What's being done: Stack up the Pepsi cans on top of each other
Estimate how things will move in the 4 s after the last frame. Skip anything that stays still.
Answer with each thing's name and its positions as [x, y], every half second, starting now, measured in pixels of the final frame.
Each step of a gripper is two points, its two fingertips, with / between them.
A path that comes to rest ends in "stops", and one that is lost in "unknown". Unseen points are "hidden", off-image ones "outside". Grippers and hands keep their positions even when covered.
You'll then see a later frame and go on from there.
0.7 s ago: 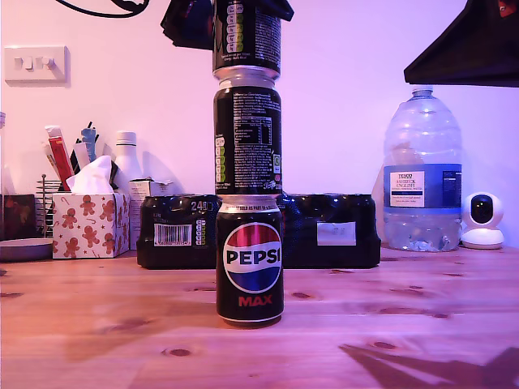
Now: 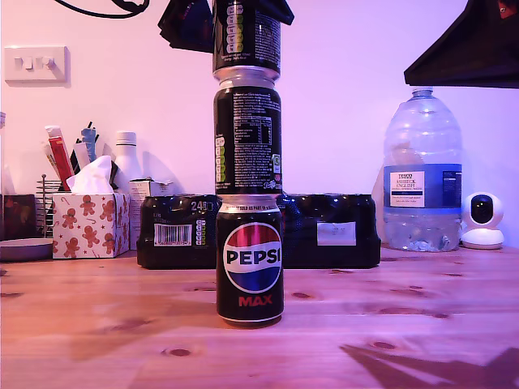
left gripper: [291, 23]/[237, 49] [294, 11]/[241, 41] [293, 2]/[238, 21] outside outside outside outside [84, 6]/[69, 0] outside
right gripper: [406, 83]/[405, 73] [406, 85]/[405, 74] [406, 86]/[405, 75] [407, 87]/[405, 77] [409, 79]/[407, 69] [442, 75]/[440, 65] [483, 72]/[480, 64] [486, 54]/[485, 45] [488, 55]/[487, 45]

